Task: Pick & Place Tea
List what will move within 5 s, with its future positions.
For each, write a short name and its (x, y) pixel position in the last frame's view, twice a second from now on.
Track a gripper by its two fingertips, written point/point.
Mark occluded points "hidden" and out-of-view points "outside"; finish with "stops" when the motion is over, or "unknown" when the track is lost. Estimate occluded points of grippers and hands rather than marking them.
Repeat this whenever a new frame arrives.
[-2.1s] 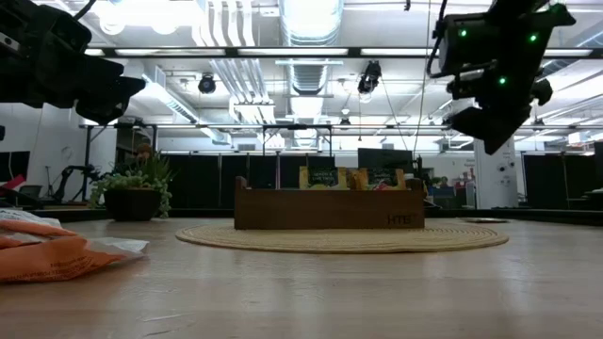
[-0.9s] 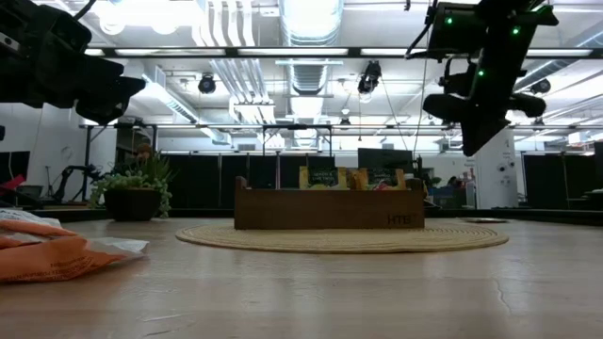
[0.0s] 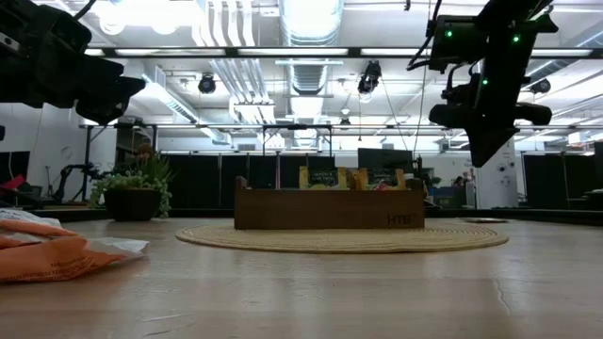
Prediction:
green and yellow tea packet: (484, 220) (484, 220) (484, 220) (472, 220) (460, 220) (451, 219) (440, 191) (419, 142) (391, 126) (363, 117) (336, 138)
robot's right gripper: (478, 166)/(478, 166) (478, 169)/(487, 167) (468, 183)/(488, 178) (475, 222)/(492, 214) (455, 235)/(471, 231) (462, 233)/(462, 233) (452, 192)/(452, 192) (430, 148)/(430, 148) (426, 109)/(426, 109) (371, 123)/(371, 123) (339, 147)/(339, 147)

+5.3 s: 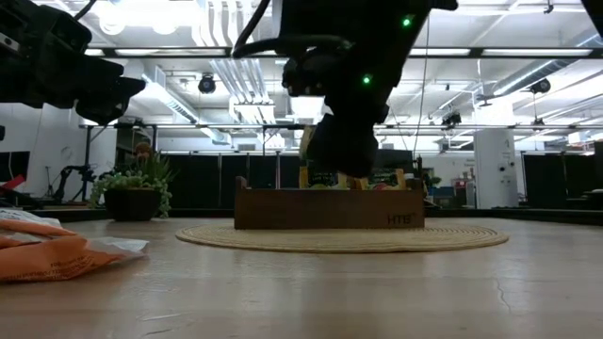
green and yellow tea packet: (319, 151) (315, 165) (315, 173) (321, 178) (323, 182) (324, 185) stops
robot's right gripper: (336, 152)/(336, 152) (331, 164)/(331, 164) (332, 175)/(332, 175) (336, 178)/(336, 178) (345, 180)/(346, 177) (341, 182)/(344, 168) (331, 171)/(337, 155) (329, 122)/(340, 111) (299, 81)/(304, 85) (331, 13)/(332, 19) (332, 94)/(336, 98)

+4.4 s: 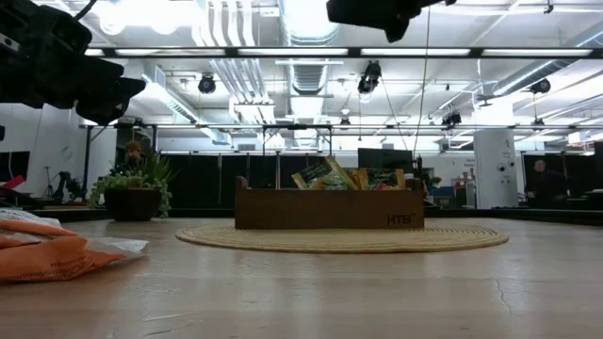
green and yellow tea packet: (327, 186) (327, 186) (327, 186) (327, 186) (327, 186) (327, 186) (327, 186) (326, 183) (321, 175) (317, 161) (324, 147)
robot's right gripper: (324, 14)/(326, 21) (334, 78)/(337, 82) (329, 126)/(332, 129) (327, 142)/(330, 145) (328, 154)/(331, 157) (328, 155)/(331, 157) (328, 154)/(331, 156) (325, 167)/(328, 168) (321, 161)/(321, 161) (316, 151)/(317, 151) (332, 128)/(332, 128)

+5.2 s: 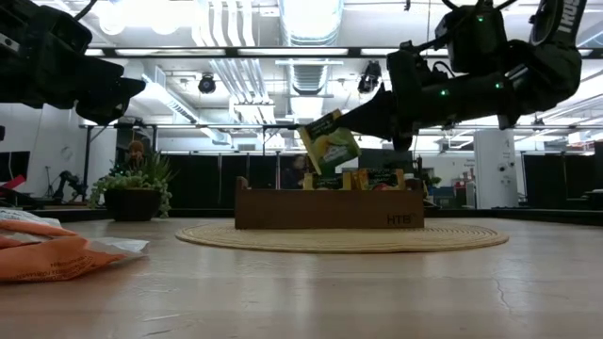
green and yellow tea packet: (329, 142) (317, 164) (321, 176) (325, 185) (331, 190) stops
robot's right gripper: (334, 126)/(334, 126) (320, 146)/(320, 146) (324, 168)/(324, 168) (328, 187)/(329, 187) (327, 176)/(331, 175) (333, 152)/(338, 154) (333, 140)/(338, 143) (333, 140)/(338, 142) (358, 94)/(361, 99) (406, 23)/(403, 31) outside

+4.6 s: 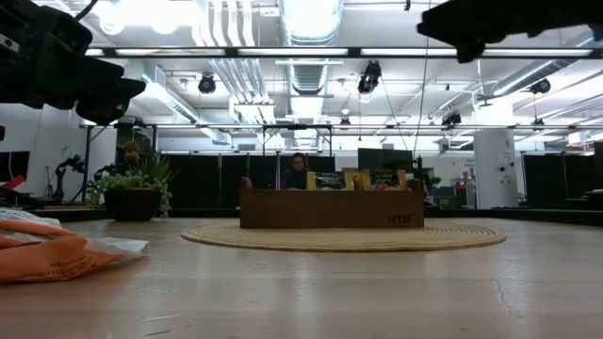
robot's left gripper: (134, 103)/(115, 91) (134, 103)/(115, 90) (130, 103)/(112, 85) (123, 104)/(103, 83) (116, 47)/(90, 19) (105, 68)/(79, 36) (74, 46)/(40, 7) (57, 76)/(26, 52) outside outside outside
robot's right gripper: (418, 20)/(414, 29) outside (502, 11)/(489, 21) (504, 73)/(489, 76) stops

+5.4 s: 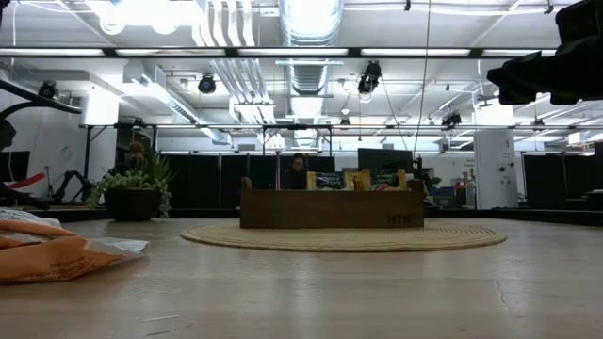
yellow tea packet: hidden (6, 159) (109, 121) (202, 112) (267, 114) (284, 139) (284, 165) (282, 176) (280, 189) (280, 198) (280, 200)
robot's left gripper: outside outside (101, 112)/(101, 112) (223, 78)/(223, 78) (268, 105)/(268, 105) (286, 130)/(286, 130) (286, 152)/(286, 152) (280, 157)/(280, 157) (276, 156)/(279, 160) (272, 145)/(278, 153) (238, 126)/(245, 131)

